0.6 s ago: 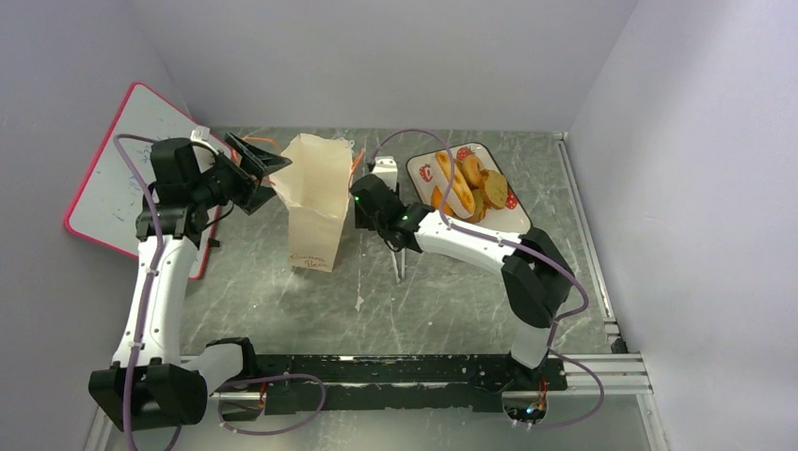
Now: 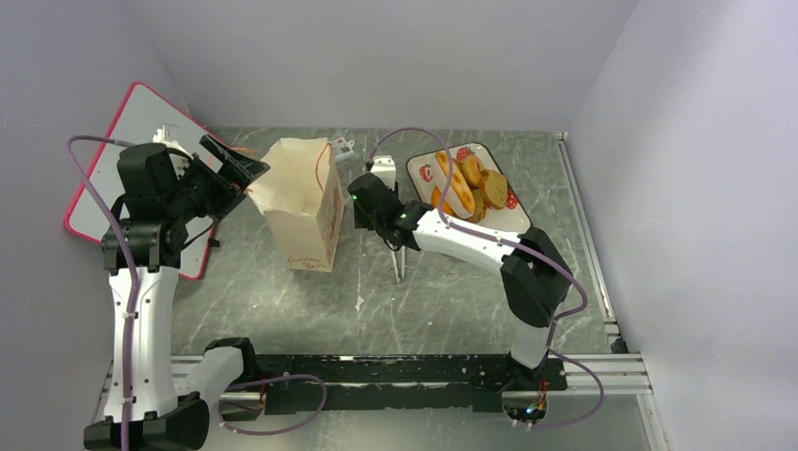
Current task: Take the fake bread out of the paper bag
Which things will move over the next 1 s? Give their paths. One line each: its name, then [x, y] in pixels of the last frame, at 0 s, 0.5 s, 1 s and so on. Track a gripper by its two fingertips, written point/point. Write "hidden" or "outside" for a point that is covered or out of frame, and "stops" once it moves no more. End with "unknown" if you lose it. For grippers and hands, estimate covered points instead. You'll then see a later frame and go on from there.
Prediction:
robot's left gripper: [245, 192]/[267, 165] [170, 183]/[192, 147] [168, 193]/[191, 159]
robot's right gripper: [361, 214]/[380, 212] [376, 198]/[399, 198] [454, 165]/[493, 176]

